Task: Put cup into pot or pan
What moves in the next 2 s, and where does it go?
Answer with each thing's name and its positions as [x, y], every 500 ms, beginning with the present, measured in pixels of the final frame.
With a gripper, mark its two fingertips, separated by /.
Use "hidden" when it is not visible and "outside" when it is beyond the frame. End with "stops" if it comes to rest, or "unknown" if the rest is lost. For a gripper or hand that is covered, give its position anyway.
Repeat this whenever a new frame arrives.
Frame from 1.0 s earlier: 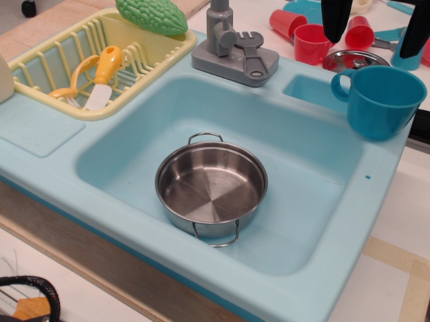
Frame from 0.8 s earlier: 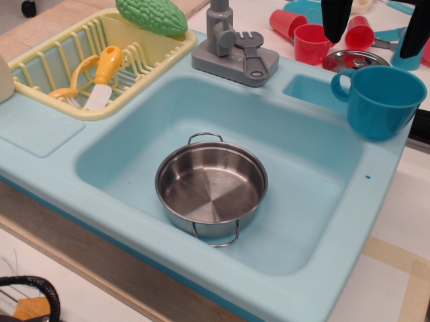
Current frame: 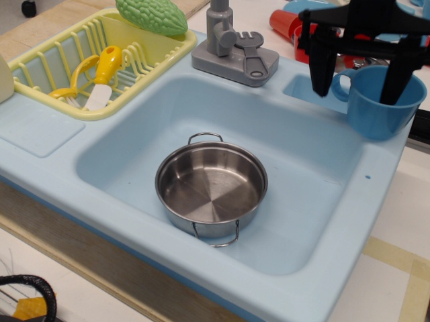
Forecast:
blue plastic cup: [382, 101] [375, 105] [353, 111] [289, 110] [224, 110]
black robot gripper: [321, 96]/[386, 109] [328, 116]/[353, 121] [310, 126]/[331, 129] [250, 127]/[269, 127] [189, 127]/[208, 125]

